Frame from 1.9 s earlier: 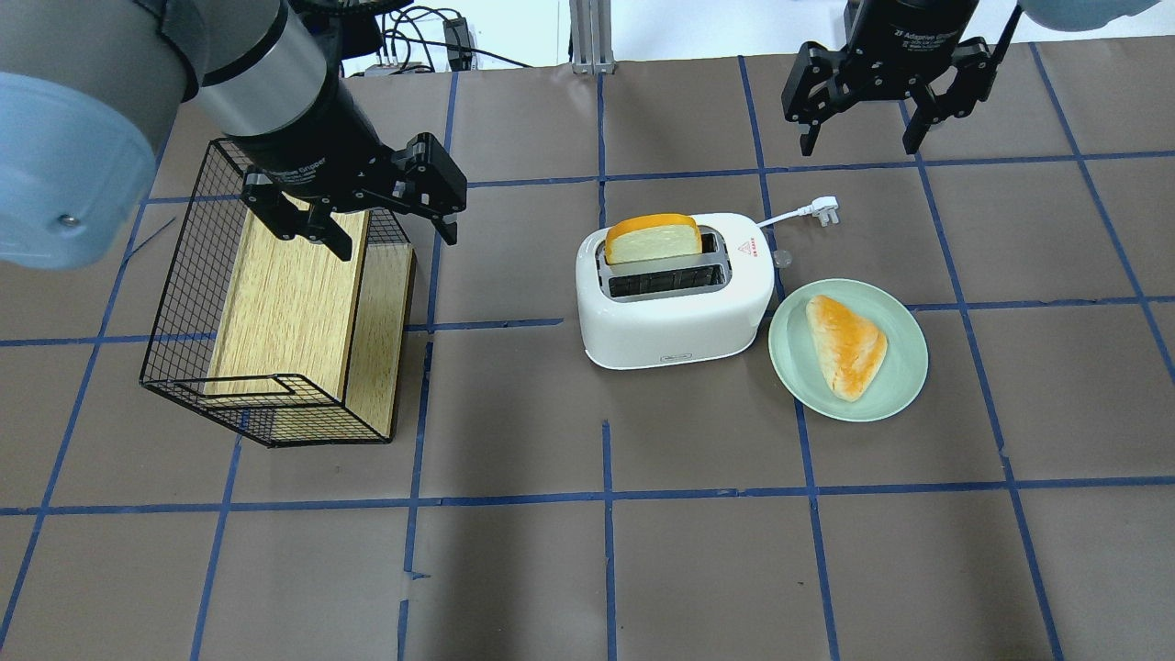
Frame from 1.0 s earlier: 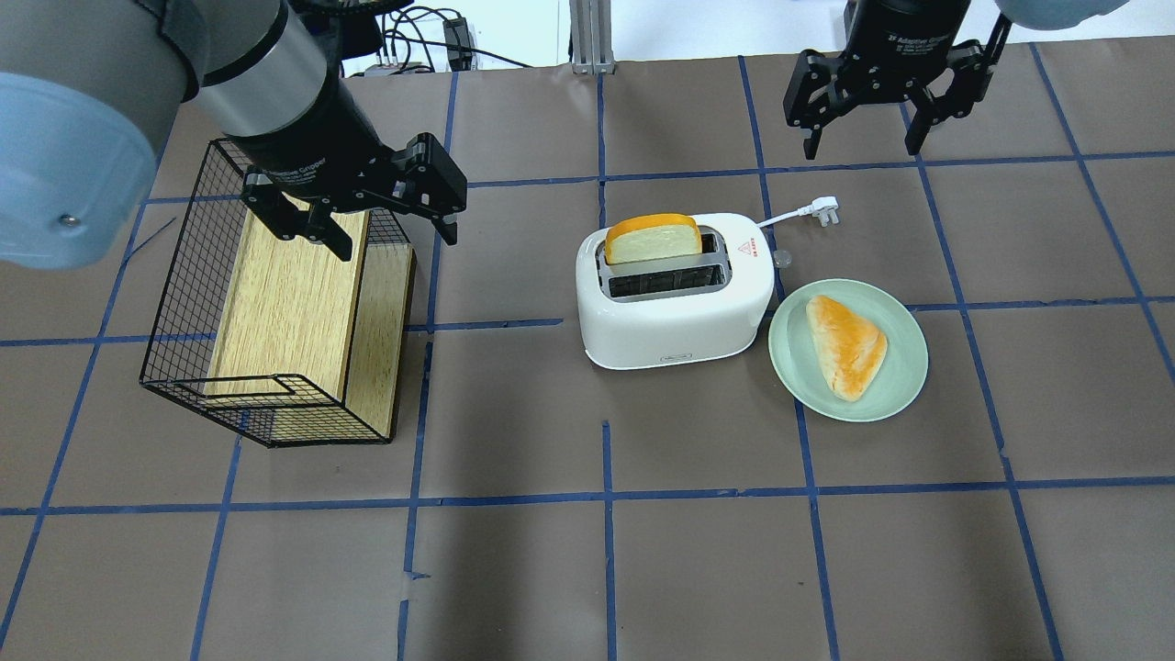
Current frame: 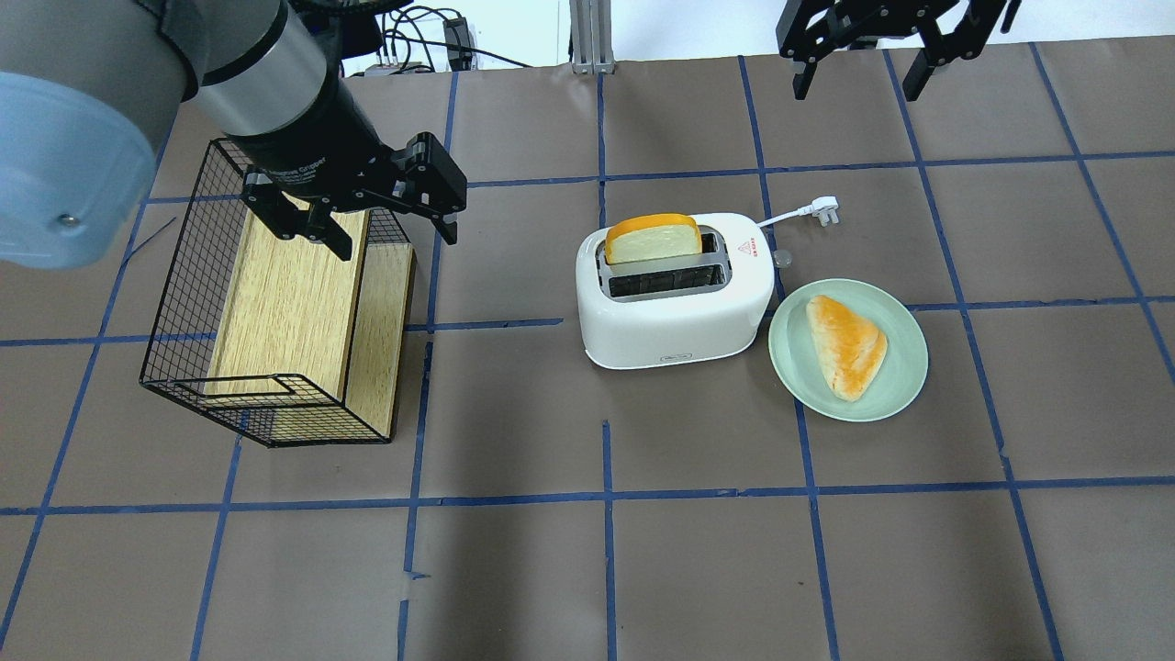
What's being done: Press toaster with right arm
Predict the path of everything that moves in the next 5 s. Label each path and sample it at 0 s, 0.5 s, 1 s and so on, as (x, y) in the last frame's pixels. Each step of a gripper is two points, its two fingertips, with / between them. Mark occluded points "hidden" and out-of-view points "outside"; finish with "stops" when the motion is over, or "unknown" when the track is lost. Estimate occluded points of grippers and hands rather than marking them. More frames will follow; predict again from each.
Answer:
right gripper: (801, 97)/(911, 99) (795, 113)/(893, 106) (805, 128)/(856, 116) (819, 128)/(837, 120) (814, 159)/(821, 152) (812, 199)/(817, 191) (813, 233)/(816, 226) (807, 255)/(809, 248) (807, 266)/(808, 257) stops

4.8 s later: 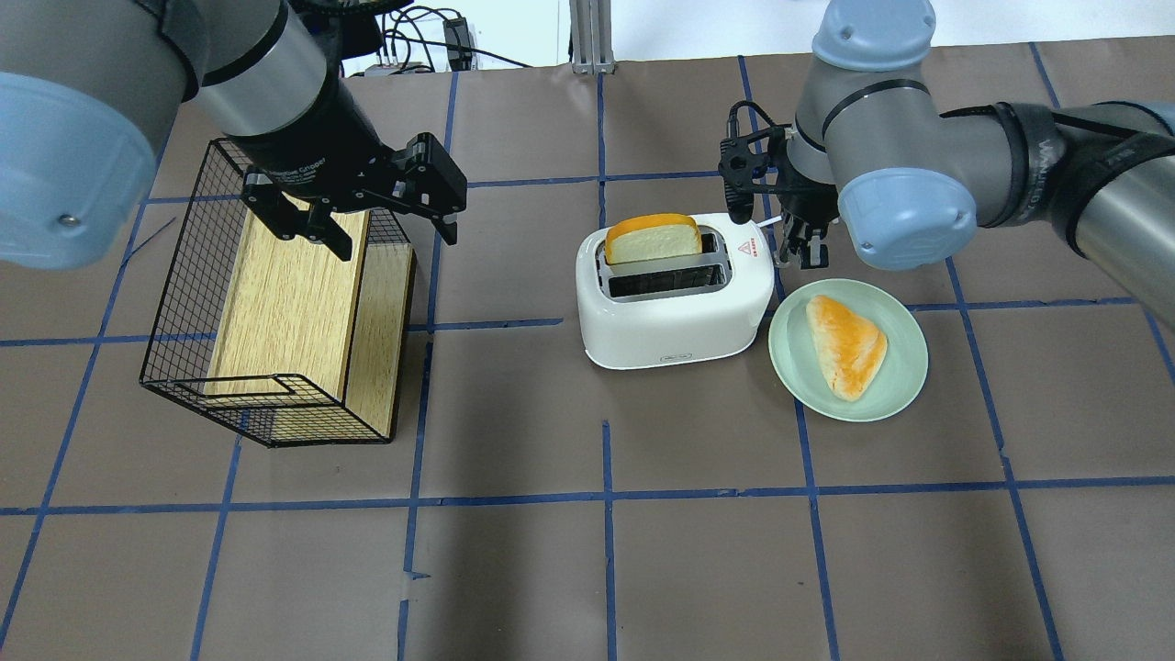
right gripper: (813, 268)/(811, 259) (808, 268)/(806, 260) (803, 272)/(801, 265) (798, 280)/(796, 273) (797, 287)/(795, 280) (796, 291)/(794, 284) (794, 293)/(792, 286) (793, 294)/(791, 286) (796, 279)/(794, 272) (799, 245)/(800, 238) (801, 207)/(816, 192)

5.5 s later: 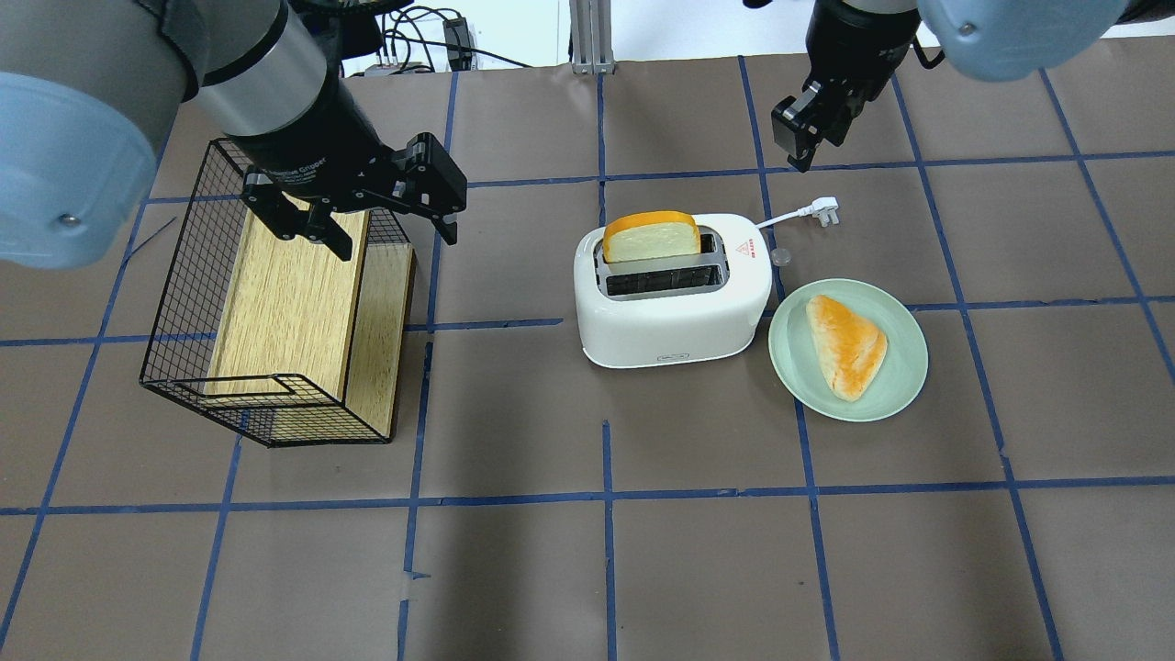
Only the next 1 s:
right gripper: (801, 169)/(835, 143) (787, 146)/(877, 120) (789, 142)/(893, 131)

